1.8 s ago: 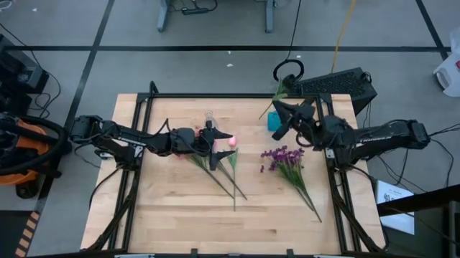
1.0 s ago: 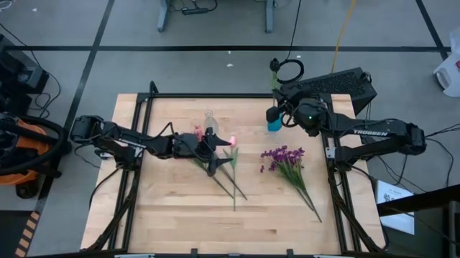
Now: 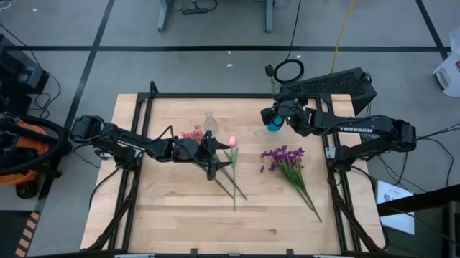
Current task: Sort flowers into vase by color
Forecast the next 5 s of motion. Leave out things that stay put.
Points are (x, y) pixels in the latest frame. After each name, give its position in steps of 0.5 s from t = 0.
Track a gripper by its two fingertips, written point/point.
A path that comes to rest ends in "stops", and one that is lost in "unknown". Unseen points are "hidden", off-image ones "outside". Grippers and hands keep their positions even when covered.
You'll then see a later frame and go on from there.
robot's right gripper: (274, 96)/(274, 96) (276, 102)/(278, 101) (276, 109)/(283, 107) (282, 143)/(287, 139) (287, 177)/(294, 173) (284, 180)/(295, 172) (283, 178)/(292, 171) (283, 176)/(288, 172) (284, 174)/(284, 174) (282, 173)/(283, 172) (291, 174)/(292, 174)

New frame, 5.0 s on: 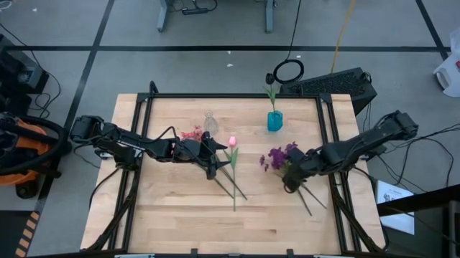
purple flower bunch: (287, 167) (290, 163) (288, 164) (282, 159) (273, 150) (264, 145) (257, 142) (258, 141) (266, 146) (271, 150) (267, 139)
purple flower bunch: (287, 168) (285, 165) (282, 167) (275, 166) stops
robot's left gripper: (228, 148)/(230, 162) (229, 150)/(231, 164) (242, 160)/(242, 175) (254, 170)/(253, 184) (257, 168)/(256, 182) (260, 159)/(260, 174) (260, 162)/(260, 170) (260, 162)/(260, 166) (254, 162)/(254, 163) (246, 162)/(246, 162) (248, 159)/(248, 160)
robot's right gripper: (291, 174)/(292, 174) (294, 172)/(294, 171) (290, 176)/(290, 176) (285, 171)/(286, 170) (272, 146)/(272, 146) (256, 144)/(256, 144) (252, 145)/(252, 144) (253, 145)/(253, 144) (259, 154)/(262, 149) (262, 163)/(267, 153) (260, 156)/(262, 144)

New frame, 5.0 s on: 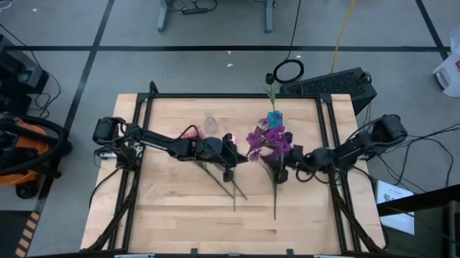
purple flower bunch: (267, 139) (268, 140) (270, 141) (273, 139) (280, 130) (287, 119) (297, 102) (303, 90) (303, 88) (297, 91) (292, 93)
robot's left gripper: (248, 159)/(248, 160) (248, 158)/(248, 158) (247, 157)/(247, 157) (247, 156)/(247, 156) (247, 155)/(247, 157) (243, 148)/(245, 159) stops
robot's right gripper: (260, 156)/(262, 144) (250, 152)/(252, 140) (250, 144)/(252, 136) (254, 142)/(254, 139) (256, 137)/(256, 137) (274, 117)/(274, 116) (289, 93)/(289, 93) (296, 92)/(296, 92) (293, 89)/(293, 89) (287, 92)/(287, 92) (282, 94)/(282, 94)

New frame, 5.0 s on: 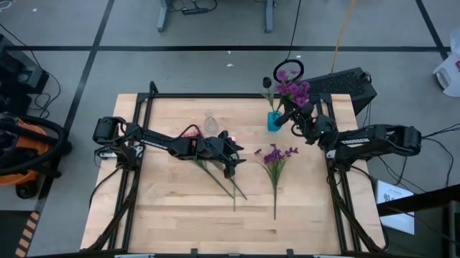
robot's right gripper: (282, 94)/(282, 94) (279, 97)/(279, 97) (277, 100)/(278, 99) (276, 101)/(277, 101) (275, 104)/(279, 102) (274, 107)/(281, 103) (278, 109)/(287, 104) (284, 115)/(293, 111) (282, 136)/(289, 131) (279, 172)/(287, 166) (273, 180)/(283, 175)

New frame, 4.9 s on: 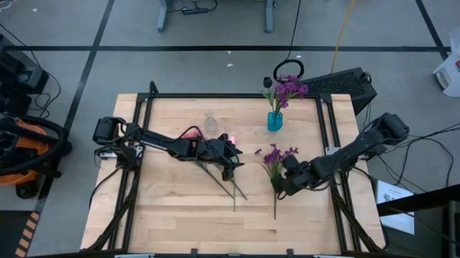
purple flower bunch: (275, 166) (273, 165) (272, 164) (270, 160) (269, 152) (273, 137) (262, 138) (255, 141) (257, 141) (263, 142) (264, 143)
robot's left gripper: (243, 153)/(244, 163) (243, 152)/(244, 163) (243, 152)/(244, 163) (243, 152)/(244, 163) (242, 152)/(244, 163) (249, 156)/(250, 168) (258, 161)/(258, 173) (258, 166)/(257, 174) (257, 165)/(257, 166) (252, 161)/(252, 162) (252, 160)/(252, 161)
robot's right gripper: (275, 180)/(284, 175) (271, 180)/(281, 175) (269, 175)/(276, 172) (272, 170)/(272, 170) (269, 161)/(269, 161) (275, 146)/(275, 146) (261, 150)/(261, 150) (255, 152)/(255, 151) (257, 151)/(257, 150) (262, 169)/(267, 158) (260, 161)/(268, 151)

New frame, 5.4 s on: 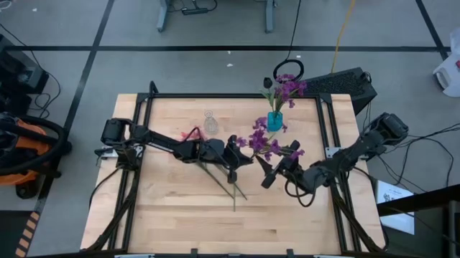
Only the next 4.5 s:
purple flower bunch: (264, 144) (262, 143) (262, 138) (265, 135) (290, 126) (310, 121) (303, 122) (296, 112) (287, 105) (282, 102)
robot's left gripper: (253, 161)/(253, 162) (253, 159)/(253, 160) (253, 159)/(253, 160) (252, 154)/(252, 159) stops
robot's right gripper: (256, 154)/(265, 144) (255, 149)/(264, 140) (256, 144)/(257, 142) (263, 139)/(263, 139) (282, 126)/(282, 126) (296, 122)/(296, 122) (296, 121)/(296, 121) (288, 110)/(288, 110) (283, 107)/(283, 107) (280, 107)/(280, 107)

